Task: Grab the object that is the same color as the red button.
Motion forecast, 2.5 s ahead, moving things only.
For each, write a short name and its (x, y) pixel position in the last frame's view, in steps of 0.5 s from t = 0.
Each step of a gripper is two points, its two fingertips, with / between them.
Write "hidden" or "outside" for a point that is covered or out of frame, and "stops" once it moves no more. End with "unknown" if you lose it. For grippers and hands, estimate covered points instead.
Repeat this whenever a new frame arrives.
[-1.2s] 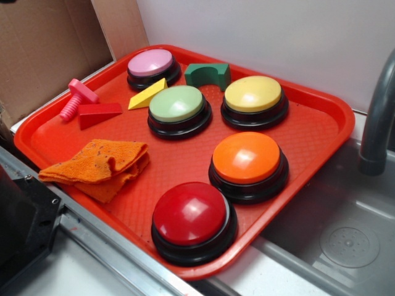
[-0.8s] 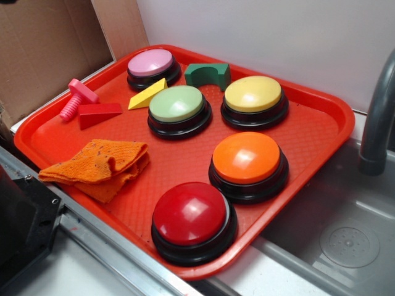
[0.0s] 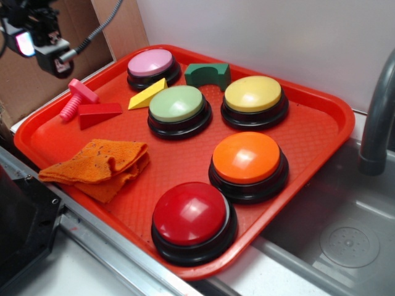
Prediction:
robot's right gripper: (32, 57)/(61, 74) (57, 83)/(87, 93) (66, 104)/(99, 108) (69, 110)/(106, 115) (79, 110)/(115, 114) (86, 123)/(121, 127)

